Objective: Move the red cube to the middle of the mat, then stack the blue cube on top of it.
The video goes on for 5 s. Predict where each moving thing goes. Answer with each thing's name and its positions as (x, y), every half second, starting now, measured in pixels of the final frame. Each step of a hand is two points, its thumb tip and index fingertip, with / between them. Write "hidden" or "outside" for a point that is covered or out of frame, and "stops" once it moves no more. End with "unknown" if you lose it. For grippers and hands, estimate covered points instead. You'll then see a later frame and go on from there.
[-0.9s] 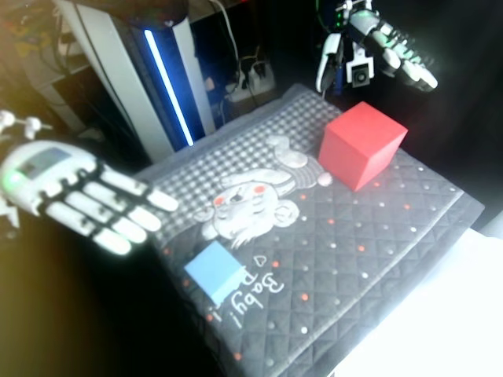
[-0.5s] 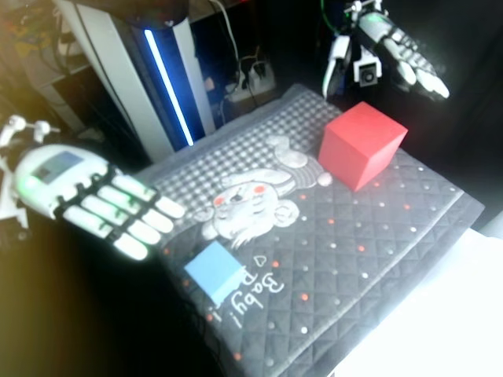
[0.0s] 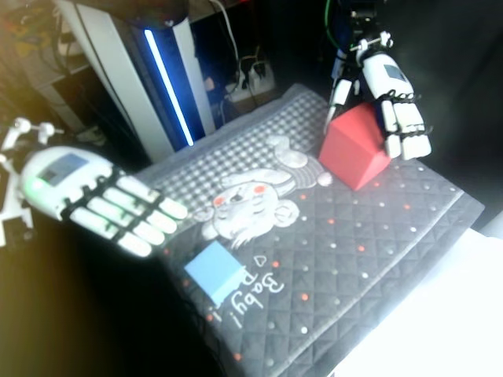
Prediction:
red cube: (362, 145) (348, 140) (318, 168) (300, 185) stops
light blue cube: (216, 272) (216, 272) (216, 272) (216, 272) (216, 272) hidden hidden hidden hidden (306, 148) (306, 148)
left robot hand: (130, 198)/(186, 214) (135, 200)/(189, 214) (139, 204)/(187, 223) (154, 216)/(197, 236) (184, 237)/(224, 256) (218, 213)/(256, 222) (255, 158)/(292, 151) (285, 116)/(324, 97) (288, 121)/(338, 113) (269, 120)/(333, 110) (239, 115)/(313, 93)
right robot hand: (325, 132)/(394, 156) (315, 110)/(366, 144) (287, 136)/(333, 179) (277, 143)/(329, 178) (297, 119)/(367, 123) (312, 109)/(394, 103) (323, 110)/(414, 108) (333, 110)/(431, 112) (337, 108)/(435, 109) stops

